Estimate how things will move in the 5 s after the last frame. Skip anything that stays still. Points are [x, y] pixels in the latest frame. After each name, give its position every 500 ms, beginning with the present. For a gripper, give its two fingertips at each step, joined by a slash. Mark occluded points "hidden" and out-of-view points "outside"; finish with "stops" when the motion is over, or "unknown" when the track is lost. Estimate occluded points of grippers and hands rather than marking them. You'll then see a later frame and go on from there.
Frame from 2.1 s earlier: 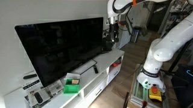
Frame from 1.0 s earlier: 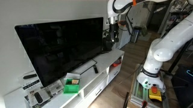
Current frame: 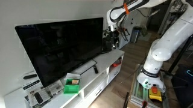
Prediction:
gripper: [118, 47]/[115, 49] [120, 55]/[116, 58] [120, 57]/[116, 60] [120, 57]/[116, 60] [118, 57]/[116, 60] [118, 57]/[116, 61] [119, 57]/[117, 61] [123, 61]/[121, 65] [122, 62]/[121, 66] [120, 63]/[118, 67] [120, 63]/[118, 67]

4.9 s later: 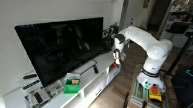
red bowl with handles: [116, 63] [116, 63] [116, 63] [117, 63] [118, 63] [120, 63] [125, 62] [129, 62] [131, 58] [126, 54] [119, 54]
gripper: [120, 63]/[118, 67] [119, 63]/[117, 67] [118, 62]/[116, 66] [117, 64]/[116, 66] [117, 65]/[117, 65] [120, 63]/[120, 64] [124, 62]/[124, 62] [128, 60]/[128, 60] [129, 54]/[129, 54] [125, 50]/[125, 50] [119, 51]/[119, 51]

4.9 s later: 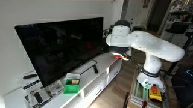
red bowl with handles: [119, 54] [115, 55] [110, 55] stops
gripper: [120, 51]/[120, 51] [115, 53]/[115, 53] [111, 56]/[111, 56] [111, 57]/[111, 58] [112, 56]/[112, 60] [112, 56]/[112, 61] [112, 57]/[110, 62] [111, 58]/[108, 62] [111, 59]/[107, 63] [106, 62]/[101, 64] [103, 62]/[98, 64]

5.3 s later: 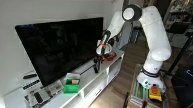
black remote control: [96, 69] [96, 69] [96, 69] [96, 70] [96, 69] [100, 66] [104, 63] [107, 59] [109, 56] [111, 53] [111, 54]
gripper: [101, 63]/[96, 65] [98, 66]/[93, 67] [98, 67]/[93, 69] [97, 69]/[94, 70] [97, 68]/[94, 70] [100, 68]/[97, 68] [104, 64]/[102, 65] [109, 58]/[106, 58] [111, 55]/[108, 55] [111, 53]/[109, 53] [113, 50]/[111, 50]

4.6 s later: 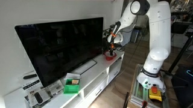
black remote control: [111, 52] [111, 54] [110, 55] [110, 56] stops
gripper: [112, 52]/[110, 52] [113, 51]/[110, 50] [113, 52]/[109, 51] [113, 51]/[108, 50] [111, 52]/[106, 52] [109, 55]/[105, 56] [109, 55]/[106, 57] [109, 56]/[107, 58] [110, 56]/[108, 59] [108, 59]/[107, 60] [108, 59]/[108, 59]

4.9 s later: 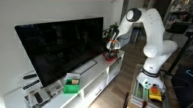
red bowl with handles: [110, 56] [113, 56] [117, 57] [121, 58] [124, 61] [127, 64] [128, 64] [128, 64] [126, 65] [122, 65] [120, 65]
gripper: [108, 59]/[108, 59] [111, 58]/[111, 58] [115, 57]/[115, 57] [119, 57]/[118, 58] [122, 59]/[122, 59] [126, 62]/[126, 62] [126, 63]/[126, 63] [127, 63]/[127, 63] [125, 63]/[125, 63] [123, 64]/[123, 64] [120, 64]/[120, 64]

